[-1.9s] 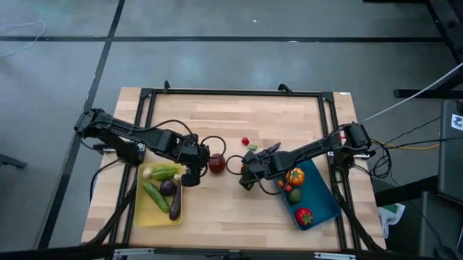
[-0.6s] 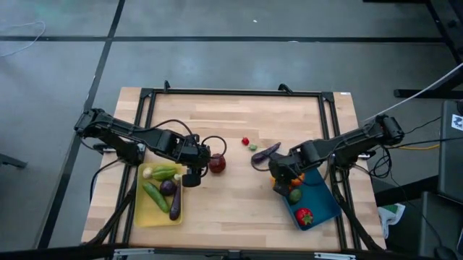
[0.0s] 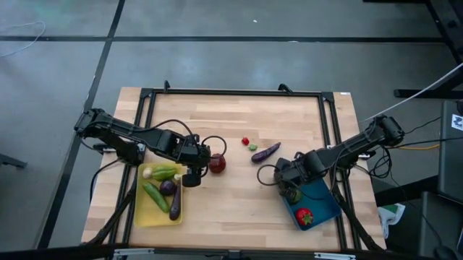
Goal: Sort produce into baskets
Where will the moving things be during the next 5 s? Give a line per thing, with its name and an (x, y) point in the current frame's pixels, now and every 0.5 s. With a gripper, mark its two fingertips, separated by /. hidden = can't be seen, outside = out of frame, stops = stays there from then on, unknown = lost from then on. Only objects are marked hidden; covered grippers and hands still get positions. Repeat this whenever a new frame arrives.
long purple eggplant: (265, 153) (265, 153) (265, 153) (265, 153) (265, 153) (265, 153) hidden hidden hidden hidden (208, 145)
robot's left gripper: (203, 158)/(203, 170) (207, 159)/(207, 171) (209, 159)/(209, 171) (209, 159)/(209, 171) (209, 159)/(209, 171) (209, 159)/(209, 171) (209, 159)/(209, 171) (209, 159)/(209, 171) (209, 159)/(209, 171) (212, 157)/(212, 169) (201, 140)/(202, 152)
robot's right gripper: (285, 184)/(289, 175) (287, 186)/(291, 177) (286, 187)/(292, 175) (286, 191)/(293, 174) (285, 192)/(292, 176) (272, 175)/(277, 157) (265, 167)/(265, 150) (264, 165)/(263, 149) (263, 163)/(262, 154) (256, 164)/(256, 157) (220, 153)/(221, 144)

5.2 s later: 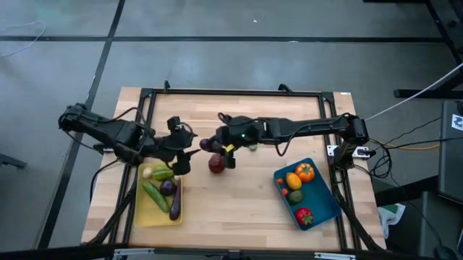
long purple eggplant: (208, 145) (198, 150) (195, 151) (195, 151) (196, 149) (201, 174) (207, 198) (201, 205) (198, 207) (200, 207) (202, 208)
robot's left gripper: (198, 137)/(200, 150) (201, 145)/(204, 158) (202, 143)/(206, 155) (203, 146)/(205, 152) (202, 145)/(204, 153) (175, 168)/(176, 174) (161, 180)/(163, 185) (189, 190)/(189, 196) (195, 200)/(192, 212) (204, 201)/(196, 211) (203, 203)/(198, 209)
robot's right gripper: (209, 150)/(210, 141) (197, 156)/(196, 146) (195, 157)/(194, 146) (195, 155)/(195, 145) (199, 156)/(200, 138) (226, 159)/(226, 142) (230, 160)/(230, 143) stops

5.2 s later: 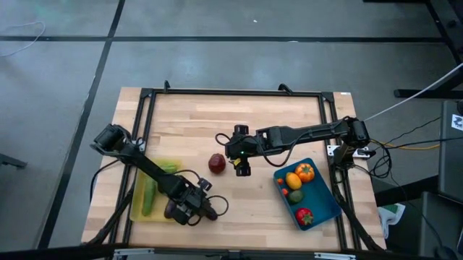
robot's left gripper: (203, 203)/(199, 209) (197, 197)/(192, 203) (171, 183)/(168, 191) (163, 192)/(160, 200) (150, 200)/(150, 209) (151, 197)/(151, 210) (158, 194)/(159, 206) (163, 191)/(165, 203) (167, 191)/(169, 203) stops
robot's right gripper: (230, 160)/(230, 144) (230, 160)/(230, 144) (230, 160)/(230, 144) (230, 160)/(230, 144) (230, 160)/(230, 144) (232, 160)/(231, 144) (240, 144)/(243, 129) (241, 142)/(246, 129) (241, 144)/(246, 132) stops

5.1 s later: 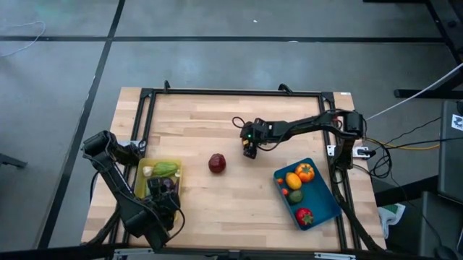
small red radish: hidden hidden hidden (225, 149) (213, 163) (211, 166) (211, 166) hidden hidden hidden hidden
robot's left gripper: (169, 190)/(171, 202) (172, 190)/(175, 202) (189, 182)/(192, 194) (202, 169)/(205, 180) (207, 161)/(212, 172) (210, 160)/(215, 171) (211, 162)/(214, 168) (211, 162)/(215, 169) (203, 170)/(205, 177) (177, 174)/(178, 181) (171, 183)/(171, 190)
robot's right gripper: (244, 145)/(249, 133) (243, 145)/(246, 138) (240, 145)/(242, 141) (224, 151)/(225, 147) (211, 168)/(210, 164) (210, 171)/(209, 167) (210, 171)/(209, 166) (210, 172)/(208, 162) (218, 164)/(218, 155) (229, 154)/(231, 145) (236, 147)/(239, 137)

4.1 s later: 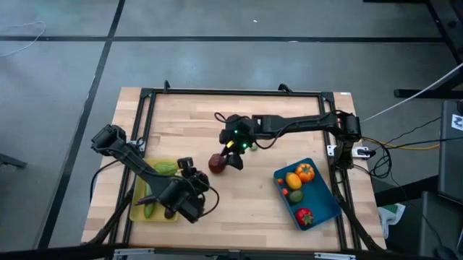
robot's left gripper: (201, 172)/(203, 179) (175, 178)/(176, 185) (171, 183)/(171, 190) (161, 176)/(162, 183) (157, 172)/(160, 182) (157, 173)/(160, 183) (158, 173)/(160, 183) (158, 173)/(160, 183) (161, 176)/(163, 186) (162, 174)/(165, 183) (174, 181)/(176, 191)
robot's right gripper: (220, 164)/(221, 155) (231, 153)/(233, 143) (238, 145)/(241, 135) (241, 144)/(244, 134) (242, 144)/(245, 134) (256, 145)/(258, 135) (256, 149)/(256, 139) (254, 152)/(254, 142) (252, 153)/(252, 143) stops

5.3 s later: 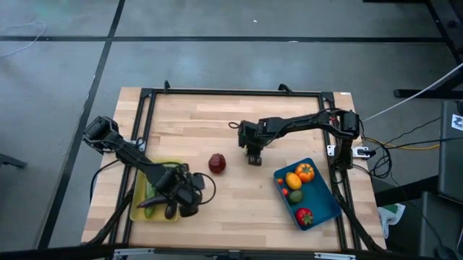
robot's left gripper: (193, 186)/(195, 196) (213, 177)/(215, 188) (217, 161)/(221, 171) (217, 154)/(222, 163) (216, 151)/(222, 160) (217, 151)/(222, 160) (217, 151)/(221, 159) (218, 152)/(220, 158) (217, 162)/(219, 168) (190, 176)/(192, 181) (168, 173)/(169, 179)
robot's right gripper: (248, 155)/(248, 152) (234, 165)/(234, 163) (220, 161)/(221, 160) (219, 159)/(220, 158) (218, 158)/(219, 158) (216, 156)/(217, 155) (216, 155)/(216, 155) (216, 156)/(217, 155) (217, 154)/(219, 153) stops

